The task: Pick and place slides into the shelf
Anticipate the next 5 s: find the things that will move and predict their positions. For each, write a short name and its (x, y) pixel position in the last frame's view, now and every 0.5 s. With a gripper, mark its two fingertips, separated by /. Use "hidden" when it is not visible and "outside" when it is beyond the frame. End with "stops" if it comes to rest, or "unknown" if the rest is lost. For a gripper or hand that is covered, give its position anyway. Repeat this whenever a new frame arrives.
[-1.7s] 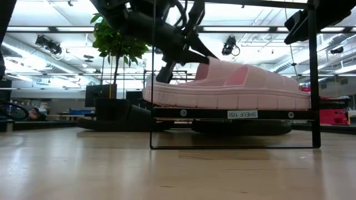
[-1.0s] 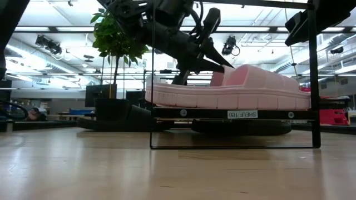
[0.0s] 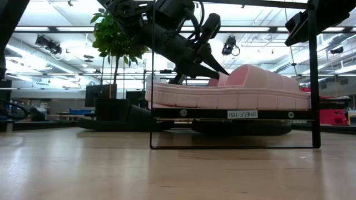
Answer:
robot's left gripper: (226, 80)/(226, 79) (227, 79)/(228, 77) (225, 82)/(231, 73) (229, 77)/(235, 65) (224, 84)/(234, 67) (218, 92)/(228, 77) (215, 94)/(226, 80) (215, 94)/(226, 79) (205, 82)/(213, 71) (181, 79)/(189, 71) (162, 79)/(167, 71)
robot's right gripper: (294, 40)/(287, 44) (294, 40)/(287, 45) (294, 40)/(287, 45) (294, 40)/(287, 45) (294, 40)/(287, 45) (294, 40)/(287, 45) (294, 40)/(287, 45) (294, 40)/(288, 45) (294, 41)/(287, 45) (289, 59)/(287, 61) (286, 68)/(287, 69)

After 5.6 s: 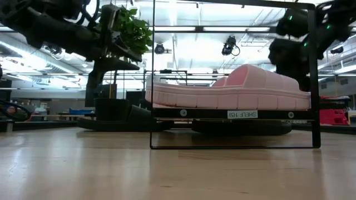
robot's right gripper: (270, 89)/(273, 93) (266, 97)/(270, 103) (260, 106)/(265, 112) (262, 110)/(266, 116) (264, 110)/(268, 116) (261, 112)/(266, 118) (261, 120)/(262, 121) (274, 119)/(274, 119) (281, 110)/(284, 113) (281, 106)/(291, 116) (267, 98)/(274, 110)

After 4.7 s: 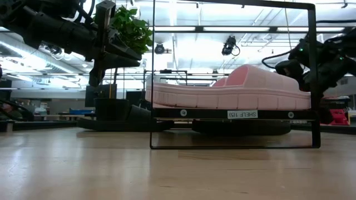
black slide sandal: (241, 122) (241, 122) (241, 122) (241, 122) (241, 122) (241, 122) (244, 122) (256, 122) (272, 117) (287, 99) (270, 73)
robot's right gripper: (273, 105)/(283, 118) (267, 101)/(275, 113) (263, 106)/(271, 118) (260, 107)/(268, 119) (256, 109)/(264, 121) (259, 115)/(261, 118) (265, 121)/(265, 122) (280, 120)/(281, 121) (293, 114)/(293, 114) (297, 82)/(298, 82) (273, 51)/(273, 51)

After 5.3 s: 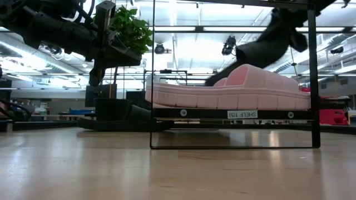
pink slide sandal: (218, 96) (218, 96) (218, 96) (218, 96) (220, 96) (223, 95) (225, 95) stops
pink slide sandal: (229, 92) (229, 92) (229, 92) (229, 92) (231, 91) (235, 91) (237, 90) stops
black slide sandal: (255, 57) (224, 69) (212, 79) (210, 80) hidden hidden hidden hidden hidden hidden hidden
black metal shelf: (233, 83) (233, 83) (233, 83) (233, 83) (235, 83) (238, 82) (240, 82) stops
robot's left gripper: (139, 63)/(139, 61) (139, 62)/(139, 60) (137, 61)/(138, 58) (137, 61)/(138, 58) (137, 61)/(138, 59) (137, 61)/(138, 59) (138, 61)/(138, 59) (137, 62)/(138, 59) (137, 62)/(138, 59) (136, 65)/(137, 62) (129, 82)/(131, 80)
robot's right gripper: (258, 42)/(259, 42) (230, 50)/(230, 50) (215, 61)/(215, 61) (212, 63)/(212, 64) (217, 73)/(217, 74) (227, 90)/(228, 90) (232, 97)/(232, 97) (231, 94)/(234, 99) (231, 93)/(237, 102) (236, 88)/(243, 98) (260, 76)/(267, 84)

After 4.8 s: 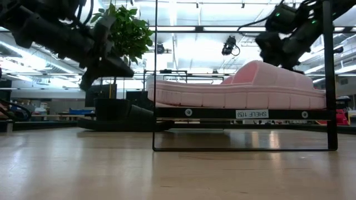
black slide sandal: (127, 121) (127, 121) (127, 121) (127, 121) (127, 121) (128, 121) (127, 120) (115, 119) (109, 106) (121, 78) (147, 57)
robot's left gripper: (132, 75)/(133, 72) (128, 92)/(129, 91) (125, 101)/(129, 96) (126, 111)/(135, 101) (131, 115)/(138, 106) (134, 108)/(134, 107) (133, 108)/(133, 108) (126, 105)/(126, 105) (117, 87)/(117, 87) (123, 60)/(123, 60) (140, 37)/(141, 37)
robot's right gripper: (257, 81)/(264, 89) (261, 72)/(267, 79) (262, 73)/(266, 79) (260, 72)/(263, 77) stops

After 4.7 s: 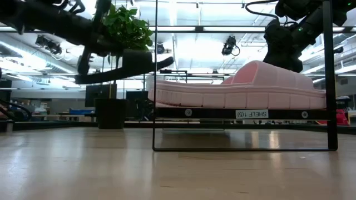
black slide sandal: (127, 68) (156, 52) (188, 64) (196, 75) (198, 79) (201, 88) (201, 87) (201, 89) (200, 92) hidden hidden
robot's left gripper: (127, 49)/(127, 48) (153, 33)/(154, 32) (189, 46)/(189, 46) (197, 62)/(198, 61) (197, 60)/(197, 59) (201, 73)/(201, 73) (201, 71)/(201, 71) (199, 75)/(199, 75) (200, 84)/(200, 84) (201, 86)/(201, 86) (201, 88)/(201, 87)

